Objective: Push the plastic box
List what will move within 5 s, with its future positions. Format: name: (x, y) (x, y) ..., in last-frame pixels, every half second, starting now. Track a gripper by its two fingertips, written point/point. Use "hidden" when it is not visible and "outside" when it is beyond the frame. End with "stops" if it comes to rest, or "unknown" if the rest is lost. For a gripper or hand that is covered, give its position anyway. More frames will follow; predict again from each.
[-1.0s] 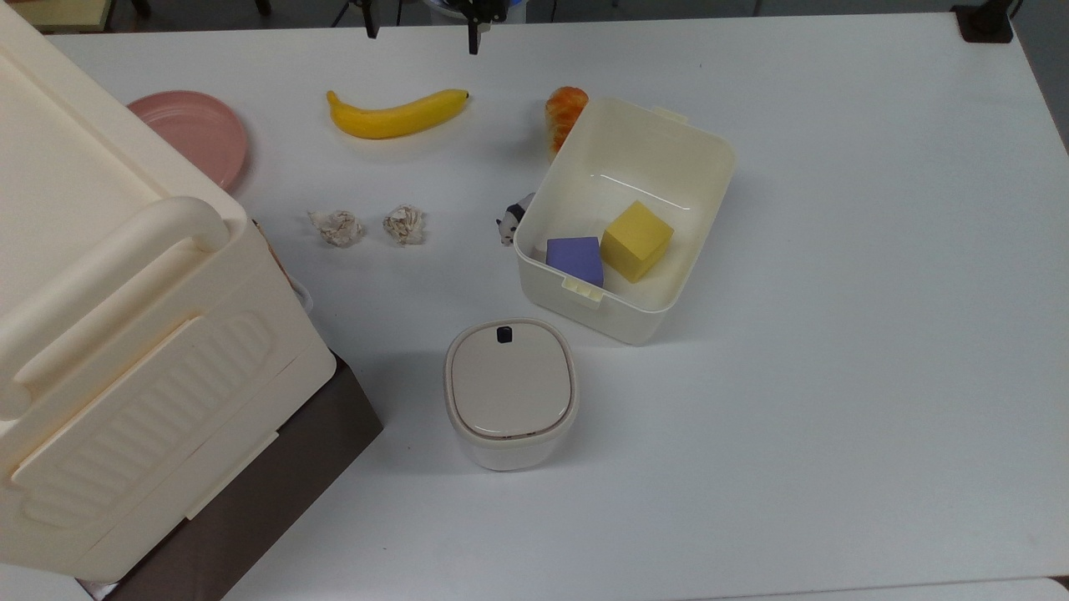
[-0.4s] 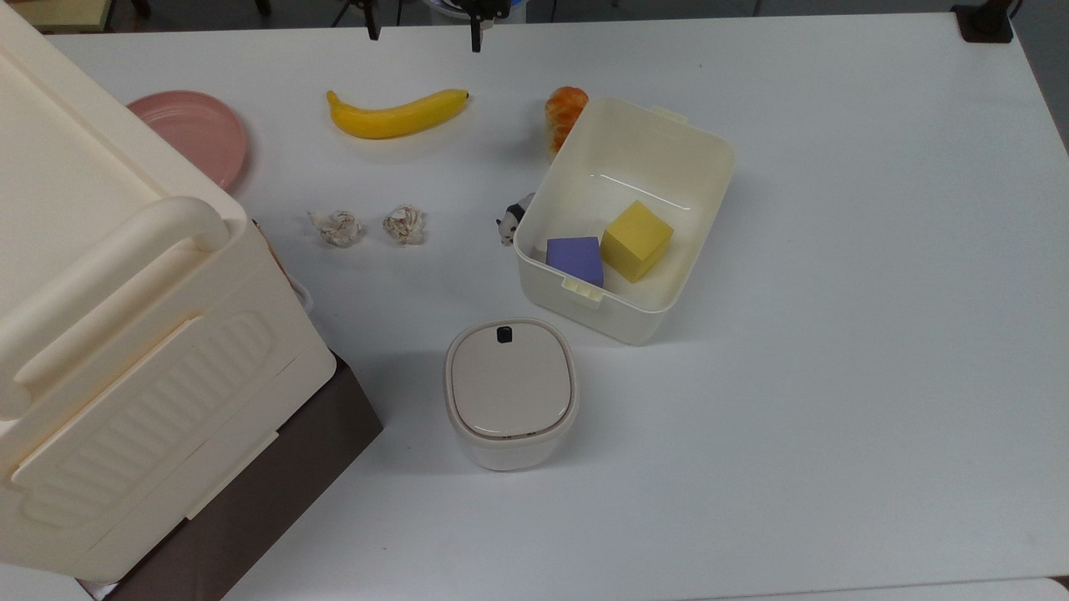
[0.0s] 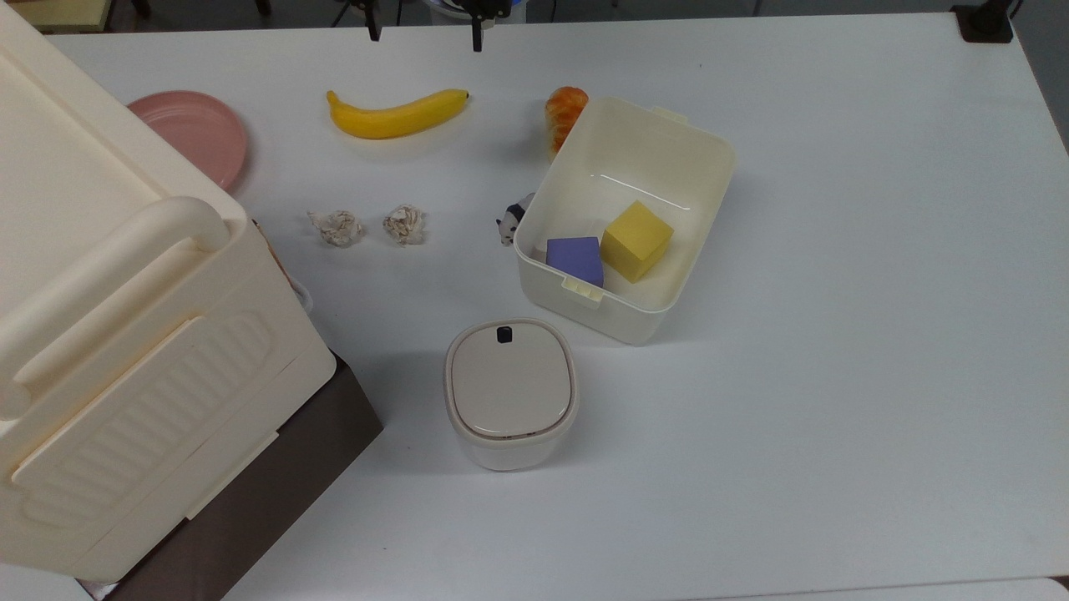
cream plastic box: (625, 219) (625, 219) (625, 219) (625, 219) (625, 219) (625, 219) (637, 230) (653, 237) (685, 249) (720, 257) (721, 257)
yellow cube: (636, 240) (636, 240) (636, 240) (636, 240) (636, 240) (636, 240) (649, 251) (665, 257) (693, 269) (727, 277) (728, 277)
purple cube: (575, 269) (575, 269) (575, 269) (575, 269) (575, 269) (575, 269) (584, 275) (601, 282) (628, 292) (662, 304) (663, 305)
gripper: (383, 36)/(475, 44) (426, 84)/(502, 54) (455, 119)/(510, 71) (468, 160)/(514, 110) (479, 174)/(521, 123) (496, 197)/(537, 147) (524, 217)/(564, 171) (534, 227)/(574, 180) (573, 237)/(610, 190) (597, 249)/(634, 203) (564, 228)/(611, 185)

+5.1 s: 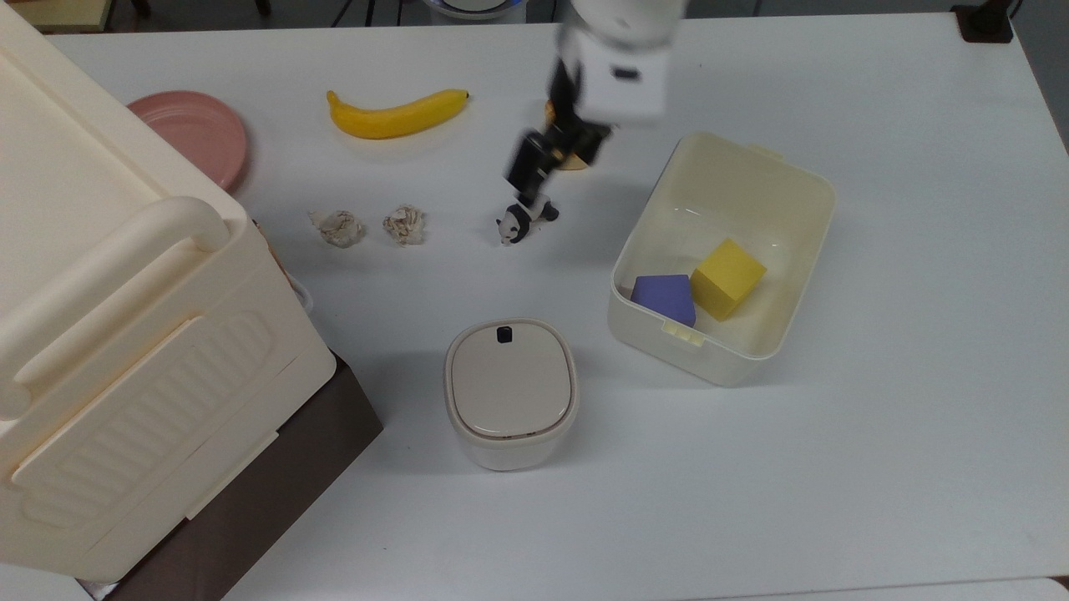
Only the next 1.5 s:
gripper: (531, 201)/(585, 162) (384, 51)/(479, 39) (358, 26)/(454, 36) (371, 37)/(465, 44)

